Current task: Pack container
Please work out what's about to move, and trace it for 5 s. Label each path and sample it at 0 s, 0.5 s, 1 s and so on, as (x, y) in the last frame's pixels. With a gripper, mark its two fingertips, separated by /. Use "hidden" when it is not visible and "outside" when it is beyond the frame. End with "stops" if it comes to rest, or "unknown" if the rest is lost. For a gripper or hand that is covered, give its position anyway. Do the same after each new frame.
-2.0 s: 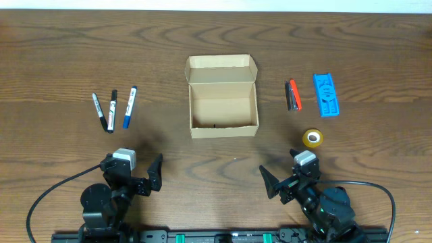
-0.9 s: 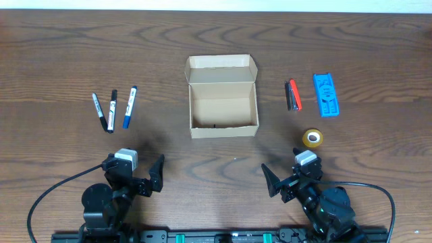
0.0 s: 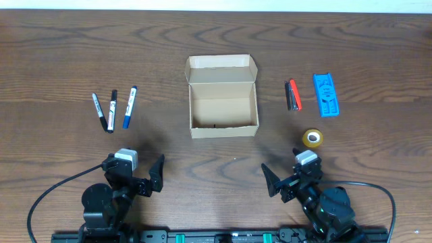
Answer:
robot's right gripper: (263, 166)/(293, 151) (264, 161)/(286, 157) (261, 155)/(286, 152) (262, 120)/(293, 118) (290, 88)/(324, 90) (291, 98)/(325, 98) (297, 89)/(331, 90) (314, 88)/(346, 91) (311, 94)/(340, 96) (311, 96)/(338, 98) (317, 96)/(334, 97)

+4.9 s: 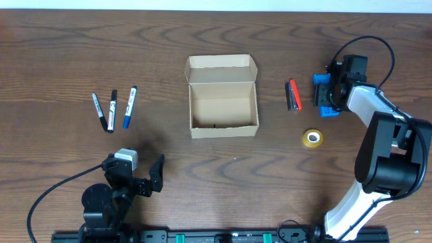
blue plastic eraser: (326, 95) (329, 78) (331, 61) (295, 34) (219, 70) (221, 96) (219, 102) (217, 108) (214, 114) (209, 118) (209, 124)
robot's right gripper: (316, 96)/(335, 97) (318, 96)/(333, 97) (322, 77)/(336, 78) (287, 38)/(302, 34) (220, 79)/(227, 64) (221, 104)/(225, 90) (221, 111)/(223, 97) (217, 117)/(219, 104) (216, 122)/(218, 110) (209, 128)/(211, 115) (207, 132)/(211, 113)

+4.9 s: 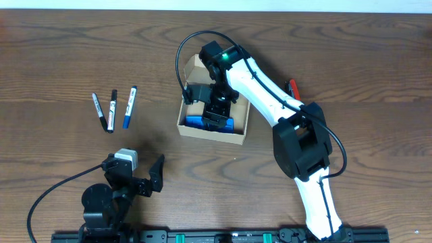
blue plastic eraser: (209, 124) (209, 124) (209, 124) (209, 124) (209, 124) (215, 125) (221, 125) (225, 125) stops
open cardboard box: (216, 99) (216, 99) (216, 99) (216, 99) (216, 99) (220, 99) (225, 99) (229, 99) stops
robot's right gripper: (207, 131)/(211, 113) (206, 130)/(209, 114) (219, 103)/(228, 84) (241, 100)/(266, 94) (244, 109)/(270, 107) (251, 104)/(277, 99) (260, 101)/(286, 96) (255, 94)/(282, 89) (307, 60)/(339, 59) (292, 75)/(319, 73) (283, 86)/(306, 85)

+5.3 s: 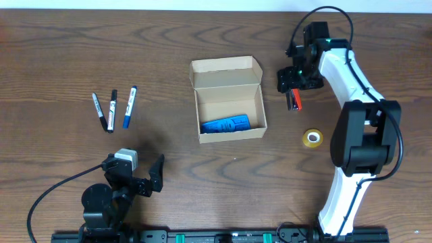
red and black stapler: (293, 95) (293, 95) (293, 95) (292, 96) (289, 82) (284, 55) (234, 79) (224, 95) (225, 100) (221, 101) (219, 106)
robot's right gripper: (279, 89)/(301, 86) (279, 94)/(300, 91) (284, 96)/(297, 94) (286, 96)/(294, 95) (288, 86)/(295, 84) (279, 53)/(287, 51) (226, 84)/(231, 77) (221, 102)/(222, 94) (223, 105)/(224, 97) (219, 104)/(220, 97) (217, 110)/(217, 103)

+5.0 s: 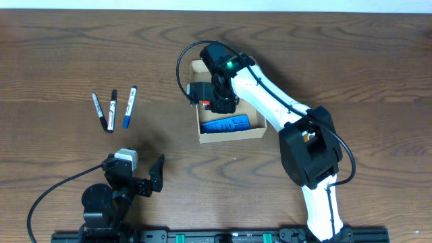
red and black stapler: (219, 106) (219, 115) stops
robot's right gripper: (217, 110)/(217, 103) (216, 114)/(216, 98) (216, 114)/(216, 99) (224, 96)/(229, 76) (271, 80)/(287, 65) (296, 102)/(316, 100) (295, 124)/(316, 127) (296, 134)/(314, 138) (295, 134)/(312, 139) (299, 138)/(308, 140) (302, 137)/(305, 138)

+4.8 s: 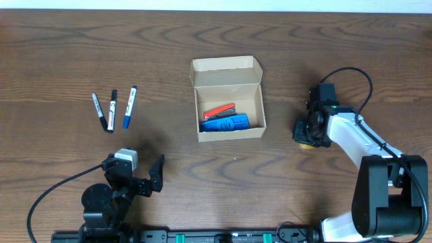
yellow tape roll: (308, 140) (307, 138) (308, 97) (266, 76) (246, 91) (246, 98) (246, 102) (246, 105) stops
robot's right gripper: (301, 138)/(305, 139) (302, 137)/(305, 138) (302, 94)/(305, 95) (253, 73)/(255, 73) (236, 94)/(237, 94) (242, 99)/(242, 99) (242, 101)/(244, 101) (239, 102)/(247, 100) (240, 90)/(251, 88) (260, 98)/(271, 95) (286, 123)/(304, 118)

